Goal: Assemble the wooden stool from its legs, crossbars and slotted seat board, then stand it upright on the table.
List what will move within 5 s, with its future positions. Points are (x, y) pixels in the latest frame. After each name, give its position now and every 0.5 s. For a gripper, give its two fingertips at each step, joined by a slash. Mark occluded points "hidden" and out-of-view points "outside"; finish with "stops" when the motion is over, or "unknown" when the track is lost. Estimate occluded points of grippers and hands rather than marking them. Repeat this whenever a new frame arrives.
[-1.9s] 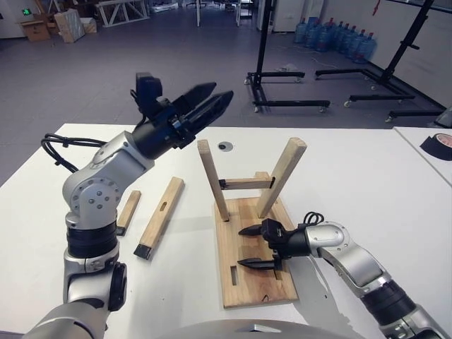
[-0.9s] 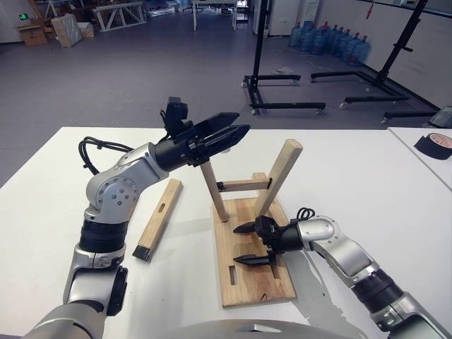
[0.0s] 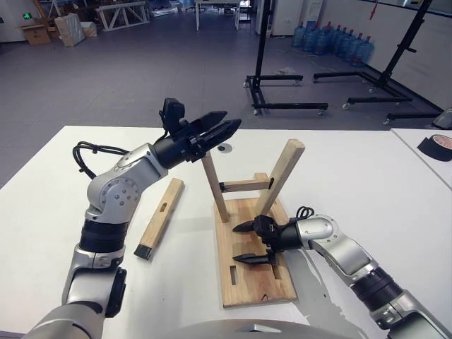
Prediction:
slotted wooden seat board: (251, 250) (251, 250) (251, 250) (251, 250) (251, 250) (254, 249) (252, 249) (248, 250) (242, 250) (237, 249) (233, 246)
wooden stool leg: (214, 182) (214, 182) (214, 182) (214, 182) (214, 182) (215, 181) (214, 181) (210, 182) (208, 180) (206, 178) (201, 176)
wooden stool leg: (280, 178) (280, 178) (280, 178) (280, 177) (280, 177) (280, 174) (279, 176) (276, 177) (273, 178) (270, 178) (265, 176)
wooden crossbar with two taped ends: (246, 186) (246, 186) (246, 186) (246, 185) (246, 185) (246, 182) (245, 183) (243, 185) (240, 184) (237, 183) (232, 181)
left gripper: (227, 112)/(242, 120) (230, 93)/(243, 102) (232, 75)/(245, 84) (215, 92)/(230, 102) (199, 109)/(215, 120) (194, 129)/(210, 140) (203, 132)/(220, 142) (209, 138)/(226, 147) (215, 140)/(232, 150) (219, 142)/(234, 152) (213, 139)/(228, 149)
right gripper: (232, 258)/(232, 230) (232, 258)/(232, 230) (231, 258)/(231, 230) (243, 227)/(249, 198) (255, 196)/(266, 167) (274, 128)/(303, 107) (262, 139)/(288, 119) (256, 149)/(280, 126) (250, 149)/(273, 126) (244, 149)/(266, 125) (238, 147)/(259, 122)

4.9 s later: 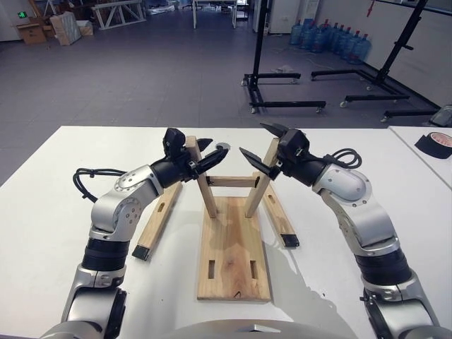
short wooden crossbar: hidden hidden hidden (126, 213) (126, 213) (150, 202) (181, 189) (211, 175) (219, 180) (226, 184) (254, 187)
left gripper: (213, 140)/(229, 149) (211, 137)/(227, 147) (183, 124)/(199, 133) (140, 136)/(156, 142) (121, 199)/(136, 201) (143, 200)/(156, 205) (175, 185)/(187, 194) (208, 171)/(217, 184) (215, 175)/(223, 187) (222, 179)/(230, 191) (215, 178)/(226, 195)
right gripper: (239, 147)/(260, 123) (237, 145)/(257, 121) (250, 131)/(273, 107) (277, 120)/(301, 106) (306, 142)/(325, 145) (295, 152)/(311, 157) (274, 159)/(287, 162) (253, 166)/(263, 167) (245, 166)/(254, 167) (237, 166)/(246, 167) (261, 169)/(269, 169)

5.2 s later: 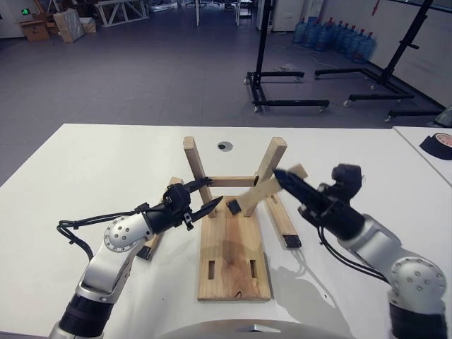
short wooden crossbar: (267, 189) (291, 189) (291, 181) (288, 184) (293, 184) (297, 182) stops
wooden leg with black taped tip: (277, 210) (277, 210) (278, 209) (285, 208) (293, 207) stops
right gripper: (273, 170)/(282, 170) (291, 174)/(299, 173) (289, 167)/(298, 167) (283, 172)/(293, 171) (286, 172)/(297, 170) (287, 173)/(303, 167) (292, 147)/(312, 140) (288, 132)/(306, 126) (287, 127)/(305, 121) (295, 124)/(314, 119) (303, 135)/(320, 132)

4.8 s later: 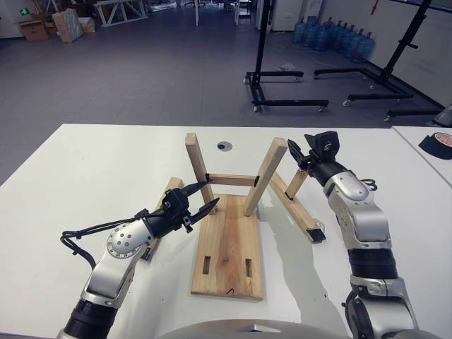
short wooden crossbar: (297, 180) (298, 180) (297, 179) (294, 178) (339, 109) (303, 127) (264, 156) (257, 164) (235, 148) (229, 212) (232, 229)
wooden leg with black taped tip: (296, 206) (296, 206) (295, 206) (293, 204) (300, 131) (252, 155) (213, 189) (206, 195) (188, 176) (182, 214) (186, 222)
left gripper: (209, 182)/(220, 198) (206, 182)/(218, 198) (203, 184)/(215, 200) (203, 185)/(216, 201) (205, 177)/(215, 190) (193, 170)/(205, 181) (186, 164)/(197, 175) (192, 160)/(193, 171) (178, 144)/(179, 153) (187, 186)/(188, 204) (196, 196)/(197, 216)
right gripper: (288, 139)/(304, 134) (325, 129)/(344, 128) (297, 193)/(316, 189) (288, 212)/(304, 207) (298, 153)/(315, 152) (267, 188)/(279, 175) (240, 227)/(248, 204) (235, 232)/(243, 209) (256, 218)/(260, 199) (273, 198)/(280, 186) (273, 198)/(280, 186)

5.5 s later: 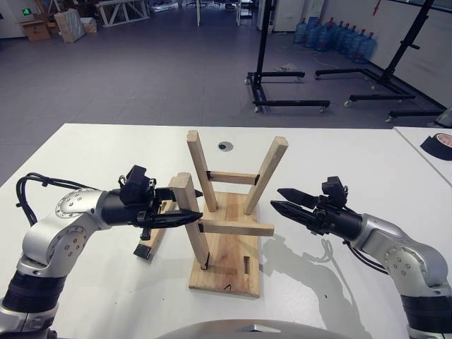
slotted wooden seat board: (227, 242) (239, 231) (241, 230) stops
wooden stool leg: (202, 170) (214, 163) stops
wooden stool leg: (266, 175) (275, 167) (277, 167) (276, 166) (275, 166) (274, 165) (275, 166) (280, 167) stops
wooden crossbar with two taped ends: (233, 178) (244, 169) stops
short wooden crossbar: (237, 228) (247, 235) (251, 234) (252, 235) (252, 235) (253, 236) stops
wooden leg with black taped tip: (191, 219) (202, 227) (206, 226) (206, 227) (207, 229) stops
wooden leg with black taped tip: (159, 218) (159, 218) (159, 218) (159, 218) (159, 218) (158, 218) (159, 207) (173, 170) (188, 175) (204, 179) (224, 184)
left gripper: (203, 194)/(203, 214) (213, 210)/(215, 236) (217, 210)/(218, 234) (192, 208)/(200, 225) (168, 206)/(182, 215) (155, 205)/(173, 209) (157, 195)/(173, 202) (166, 162)/(182, 173) (182, 168)/(195, 181) (198, 173)/(208, 189) (209, 177)/(217, 194)
right gripper: (270, 202)/(277, 190) (266, 205)/(273, 192) (251, 239)/(256, 218) (252, 240)/(256, 217) (253, 241)/(256, 217) (253, 241)/(256, 217) (253, 233)/(258, 211) (250, 203)/(260, 187) (237, 194)/(248, 178) (225, 184)/(236, 170) (221, 179)/(232, 166)

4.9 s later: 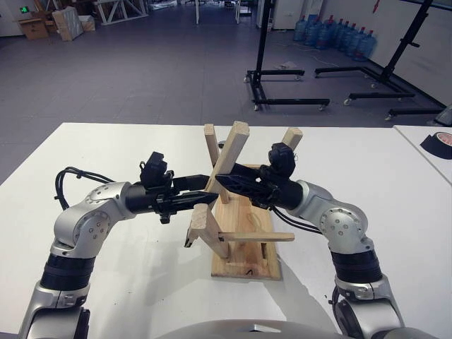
slotted wooden seat board: (244, 230) (244, 230) (244, 230) (244, 230) (244, 230) (244, 231) (244, 231) (241, 230) (239, 229) (236, 228) (233, 228)
wooden stool leg: (216, 163) (216, 163) (216, 164) (216, 164) (216, 164) (217, 163) (218, 163) (216, 163) (213, 162) (210, 162) (207, 162)
wooden stool leg: (279, 165) (278, 165) (278, 165) (278, 165) (278, 165) (279, 167) (279, 167) (277, 167) (275, 166) (271, 165) (267, 165)
wooden crossbar with two taped ends: (246, 169) (246, 169) (246, 169) (246, 169) (247, 170) (248, 170) (248, 170) (246, 169) (243, 168) (239, 168) (236, 168)
short wooden crossbar: (256, 237) (256, 236) (256, 236) (257, 236) (257, 236) (255, 236) (253, 235) (249, 233) (247, 234) (243, 233) (239, 231)
wooden leg with black taped tip: (210, 230) (210, 230) (210, 230) (210, 230) (211, 231) (209, 229) (206, 227) (203, 226) (201, 226) (197, 226) (194, 225)
wooden leg with black taped tip: (217, 182) (251, 193) (284, 204) (312, 214) (312, 216) (306, 221) (301, 226) (298, 227) (296, 228) (291, 228) (286, 226)
left gripper: (211, 178)/(219, 195) (202, 173)/(211, 190) (193, 167)/(202, 184) (185, 164)/(195, 181) (184, 167)/(195, 183) (184, 168)/(195, 184) (185, 168)/(196, 185) (187, 165)/(199, 183) (187, 165)/(198, 183) (187, 154)/(198, 176) (187, 137)/(198, 167)
right gripper: (215, 177)/(226, 163) (248, 191)/(255, 176) (282, 206)/(283, 189) (309, 219)/(306, 200) (309, 225)/(304, 204) (301, 232)/(297, 210) (294, 239)/(290, 215) (291, 241)/(287, 217) (289, 243)/(285, 218) (285, 242)/(281, 218) (280, 239)/(276, 215)

